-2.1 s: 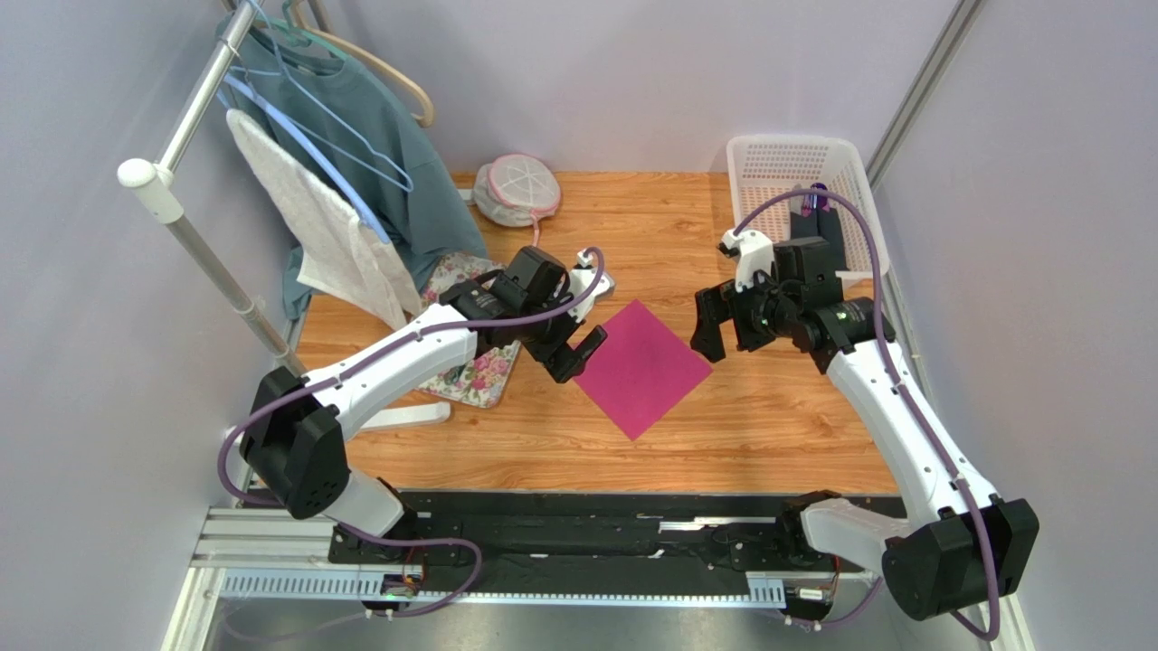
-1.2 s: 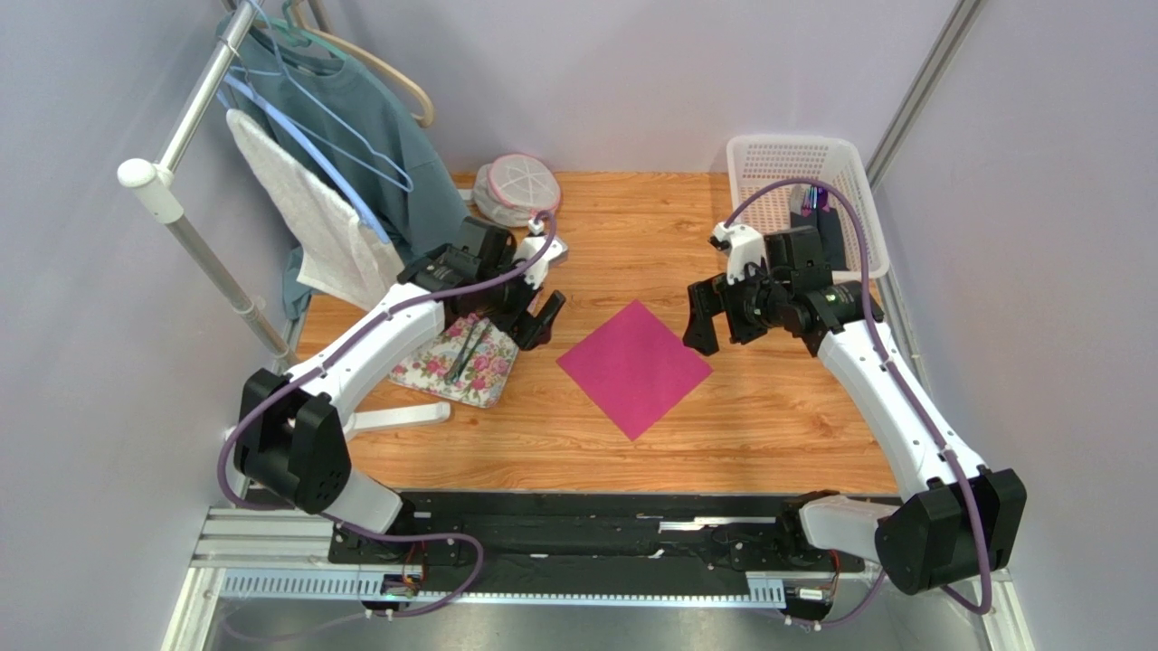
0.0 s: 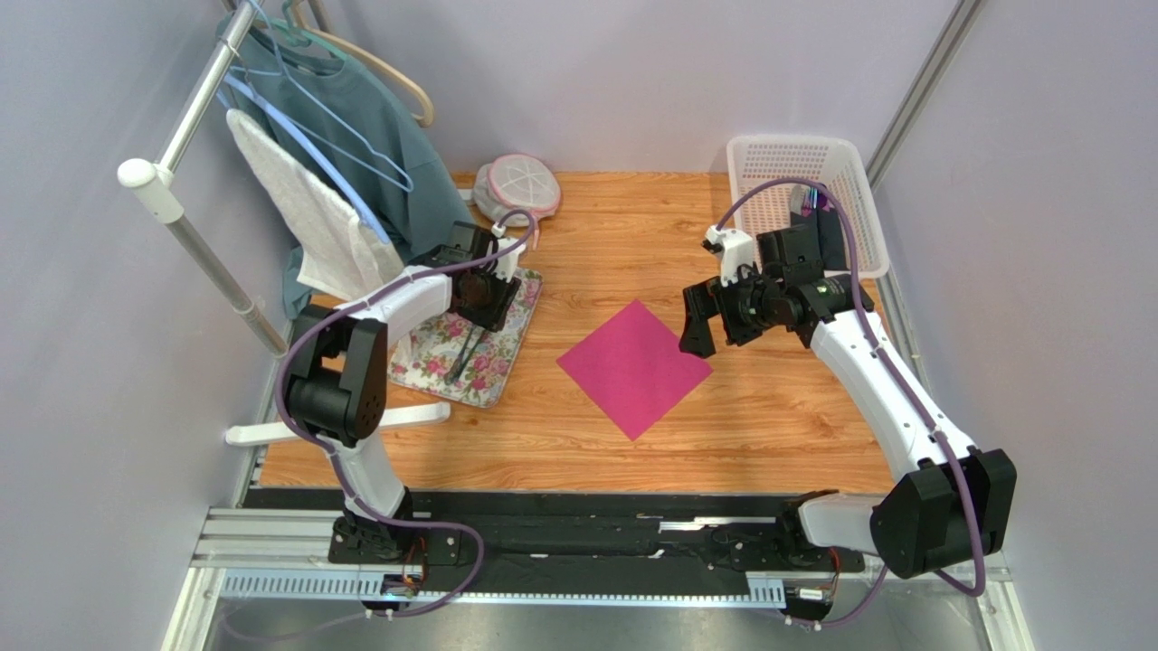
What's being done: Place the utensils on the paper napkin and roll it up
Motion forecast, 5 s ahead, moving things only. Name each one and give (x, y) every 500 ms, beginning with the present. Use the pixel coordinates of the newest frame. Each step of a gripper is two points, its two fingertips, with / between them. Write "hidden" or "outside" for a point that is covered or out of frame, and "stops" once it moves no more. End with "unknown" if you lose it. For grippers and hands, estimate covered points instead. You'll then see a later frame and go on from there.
gold fork: (476, 342) (476, 342) (477, 341) (479, 338) (525, 319) (612, 330) (636, 336) stops
robot's left gripper: (486, 319)/(502, 327) (489, 316)/(498, 321) (489, 320)/(494, 322) (496, 322)/(496, 322) (538, 290)/(538, 290) (615, 300)/(615, 300) (639, 314)/(639, 314) (640, 322)/(640, 322) (640, 326)/(641, 326) (635, 319)/(649, 318) (553, 291)/(569, 296)
robot's right gripper: (682, 347)/(722, 329) (681, 349)/(721, 330) (681, 349)/(720, 330) (681, 349)/(720, 330) (683, 348)/(725, 330) (706, 335)/(752, 329) stops

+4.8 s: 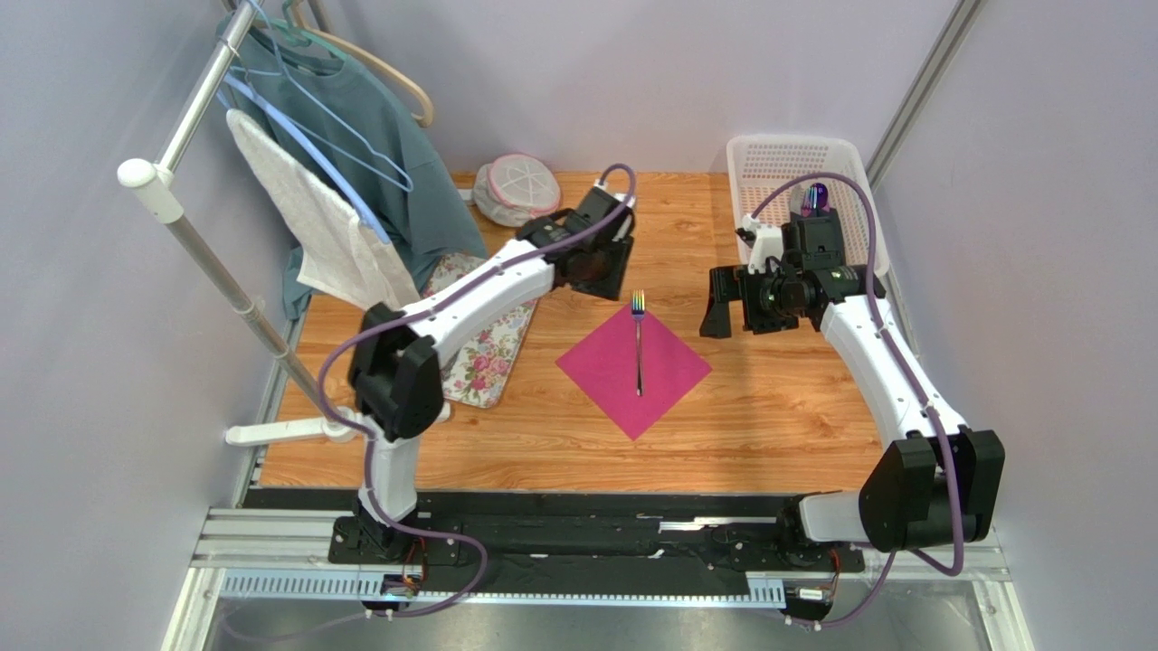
gold spoon: (465, 336) (465, 336) (465, 336) (465, 336) (475, 333) (556, 315) (617, 344) (624, 342) stops
robot's left gripper: (601, 290)/(616, 293) (484, 324)/(496, 329) (461, 323)/(470, 327) (468, 328)/(472, 330) (480, 328)/(480, 328) (558, 304)/(558, 304) (620, 333)/(620, 333) (628, 329)/(628, 329) (630, 337)/(630, 337) (631, 337)/(631, 337) (616, 325)/(639, 324)

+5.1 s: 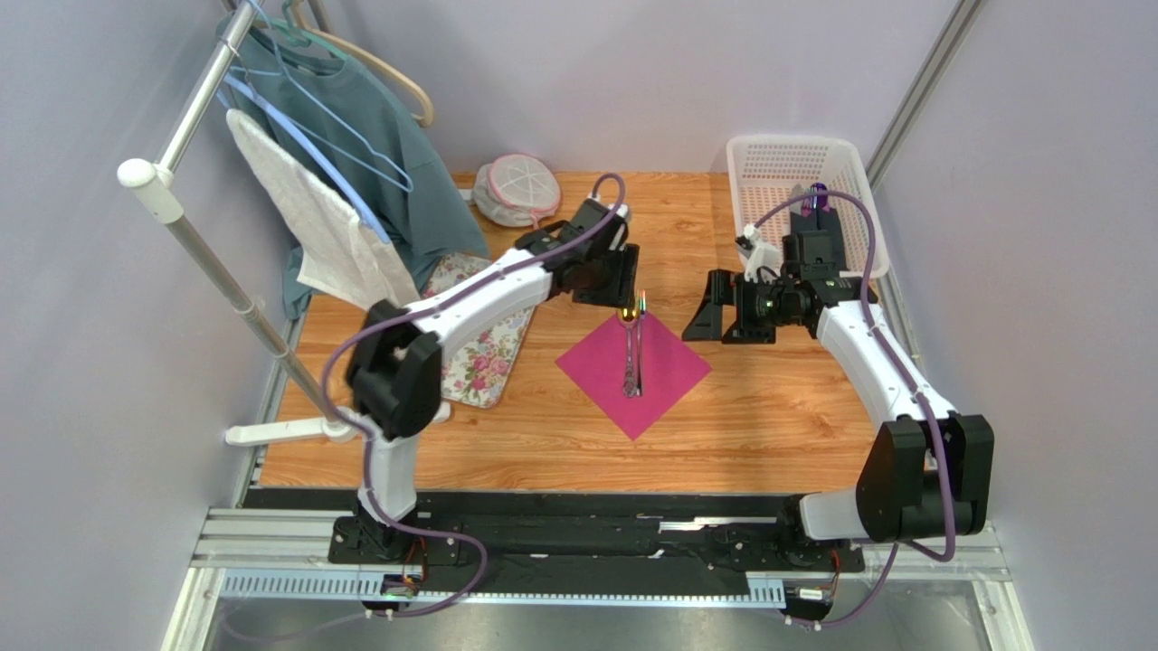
robot's left gripper: (607, 304)/(633, 306) (609, 375)/(621, 409) (642, 434)/(638, 452) (641, 435)/(638, 447) (639, 432)/(637, 444) (639, 432)/(639, 433) (637, 434)/(637, 434) (643, 393)/(643, 393) (639, 379)/(639, 379) stops
robot's right gripper: (684, 337)/(720, 340) (671, 340)/(701, 352) (667, 345)/(695, 360) (667, 348)/(694, 362) (667, 349)/(694, 363) (667, 350)/(694, 364) (667, 349)/(694, 363) (667, 343)/(689, 355) (671, 358)/(677, 363) (659, 377)/(662, 379) (650, 394)/(651, 394)

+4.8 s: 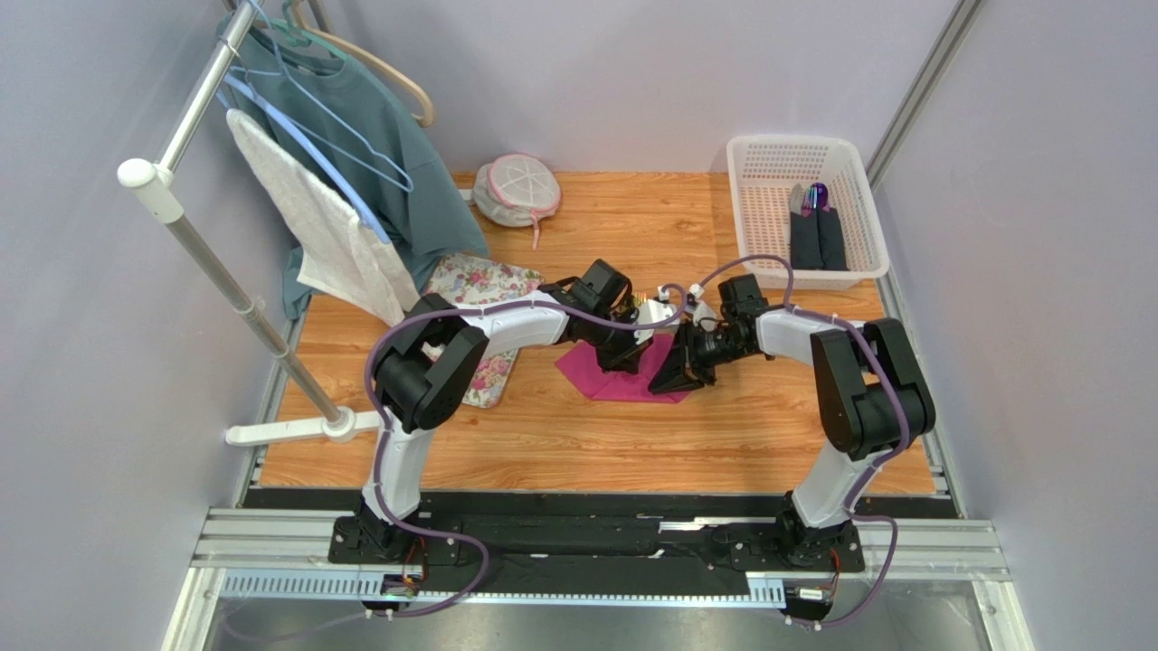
robot's left gripper: (636, 372)/(636, 372) (638, 371)/(638, 371) (625, 361)/(629, 367) (622, 395)/(632, 397) (629, 396)/(640, 395) (617, 398)/(627, 395) (604, 399)/(613, 394) stops

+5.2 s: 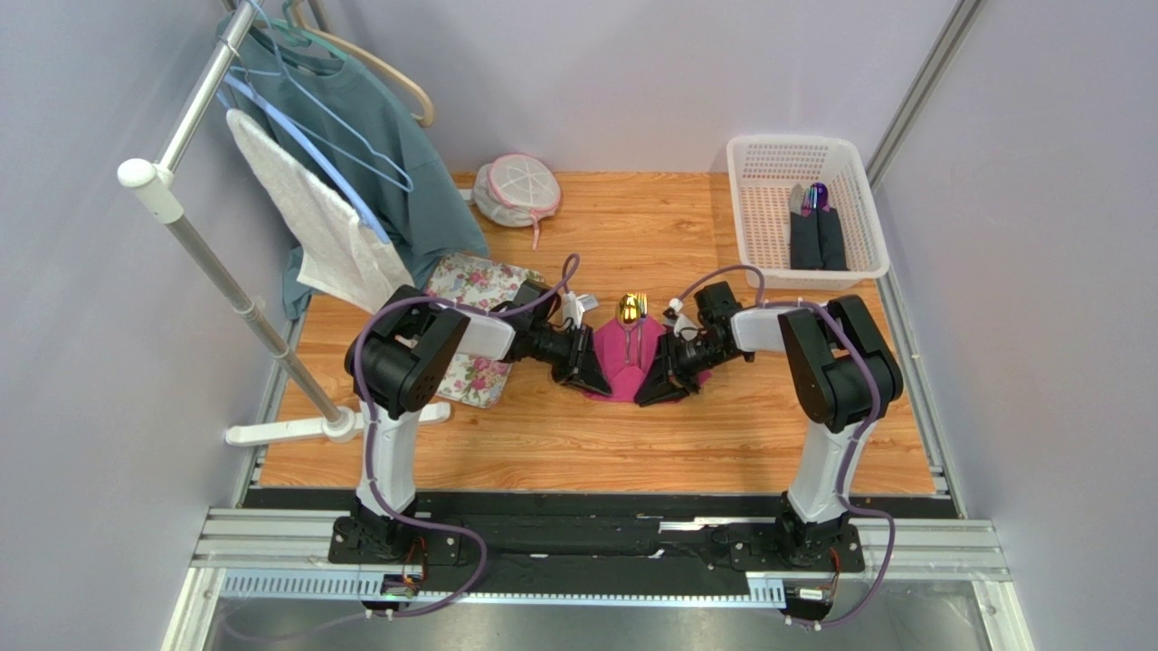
robot's left gripper: (610, 393)/(611, 393) (609, 392)/(610, 392) (609, 392)/(610, 392) (609, 392)/(610, 392) (612, 384)/(617, 382) (642, 365)/(644, 364) stops
robot's right gripper: (636, 399)/(639, 401) (652, 400)/(654, 402) (668, 400)/(669, 402) (645, 385)/(646, 385) (648, 388)/(648, 389) (648, 388)/(648, 388) (648, 388)/(648, 388) (647, 383)/(648, 383) (644, 384)/(645, 384) (675, 351)/(706, 368) (678, 357)/(708, 377)

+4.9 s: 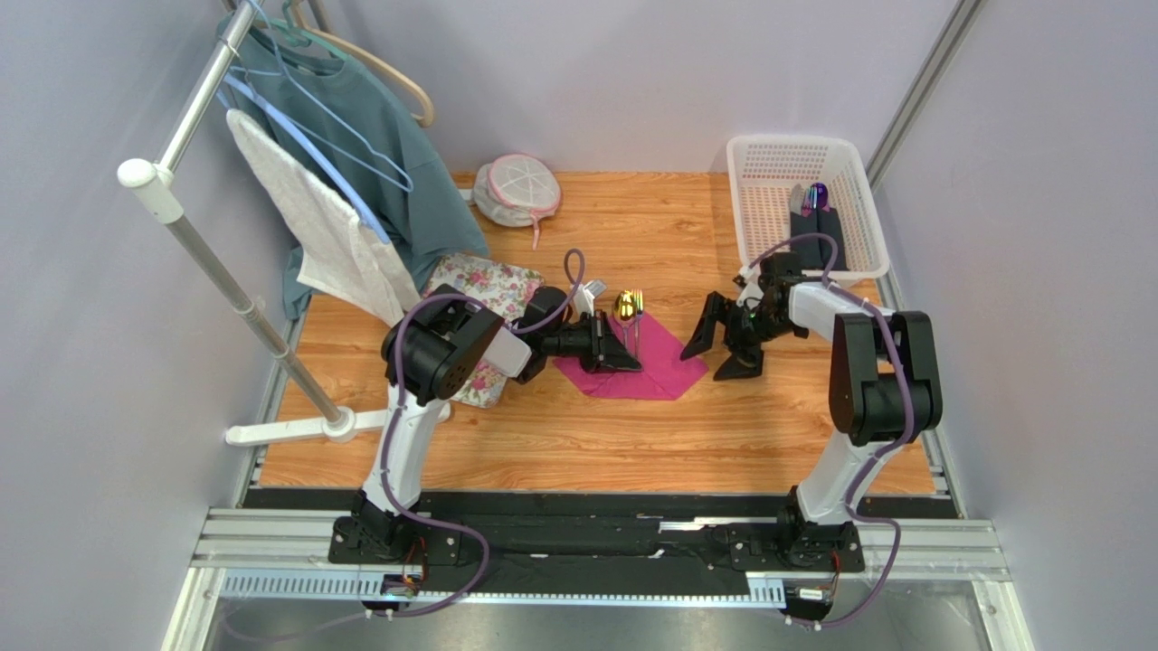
robot's right gripper: (682, 358)/(713, 378) (660, 348)/(676, 368) (654, 353)/(663, 367) (660, 361)/(679, 379) (663, 358)/(683, 381) (670, 365)/(670, 365) (644, 374)/(644, 374) (646, 379)/(646, 379) (647, 378)/(647, 378) (645, 378)/(645, 378) (633, 370)/(633, 370)

